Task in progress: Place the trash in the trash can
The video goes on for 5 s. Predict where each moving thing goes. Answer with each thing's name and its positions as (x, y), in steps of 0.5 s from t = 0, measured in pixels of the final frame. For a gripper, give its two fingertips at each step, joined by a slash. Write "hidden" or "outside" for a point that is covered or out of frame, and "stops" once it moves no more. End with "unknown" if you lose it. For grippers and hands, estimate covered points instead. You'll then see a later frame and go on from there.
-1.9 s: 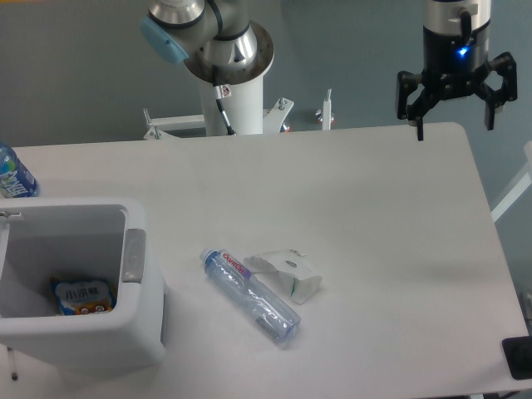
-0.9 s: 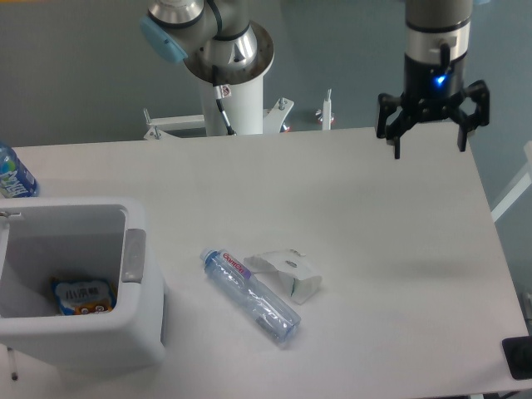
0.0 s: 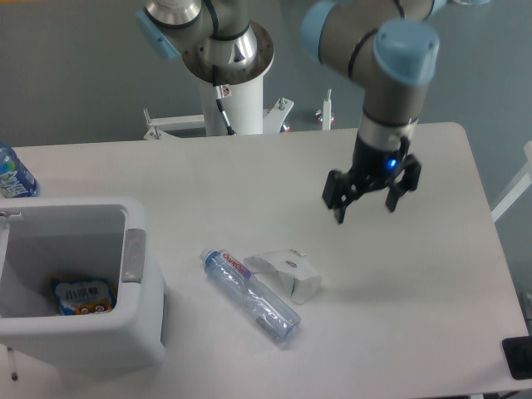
white plastic wrapper: (288, 273) (288, 273) (289, 273) (290, 273) (293, 257) (298, 237) (326, 229) (316, 239) (202, 242) (92, 249) (101, 288)
gripper: (386, 208)/(339, 219) (351, 244)/(307, 254) (326, 268)/(283, 280) (321, 270)/(279, 283) (316, 267)/(295, 274) (307, 261)/(307, 261) (345, 250)/(345, 250) (359, 256)/(359, 256) (253, 255)/(253, 255) (98, 257)/(98, 257) (92, 272)/(14, 260)

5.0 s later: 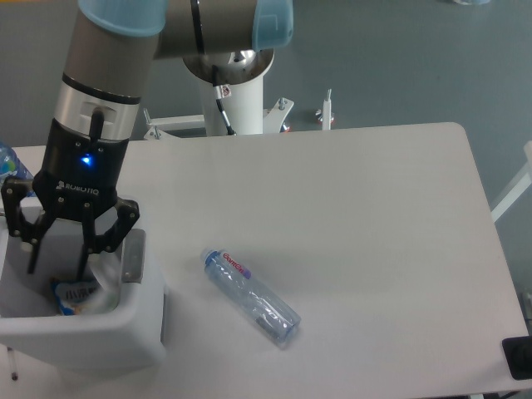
white plastic wrapper: (101, 288) (91, 315) stops
clear plastic bottle: (252, 297) (252, 297) (252, 297) (252, 297) (252, 297) (252, 297) (252, 297) (252, 297) (260, 290) (267, 285) (274, 285)
gripper: (92, 272)/(14, 260) (100, 269)/(17, 257) (242, 268)/(172, 275) (338, 262)/(286, 279) (362, 294)/(321, 319) (332, 310)/(293, 333) (306, 310)/(266, 331) (303, 309)/(264, 330) (298, 312)/(270, 327) (297, 313)/(271, 327) (300, 314)/(275, 326)

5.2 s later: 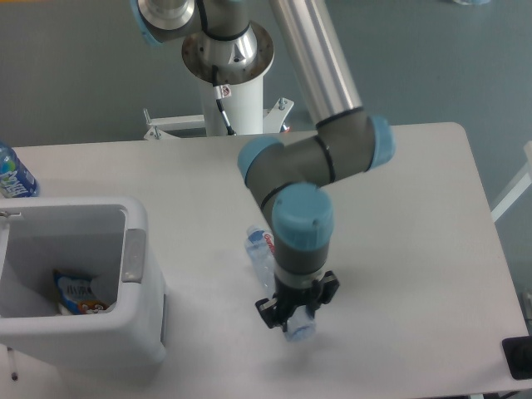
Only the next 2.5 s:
clear plastic bottle: (279, 284) (295, 294) (264, 282) (105, 268) (64, 283) (95, 298)
gripper: (306, 313)/(280, 324) (352, 326)/(318, 337) (315, 289)/(262, 292) (96, 283)/(35, 274) (50, 275)/outside (189, 275)/(100, 269)

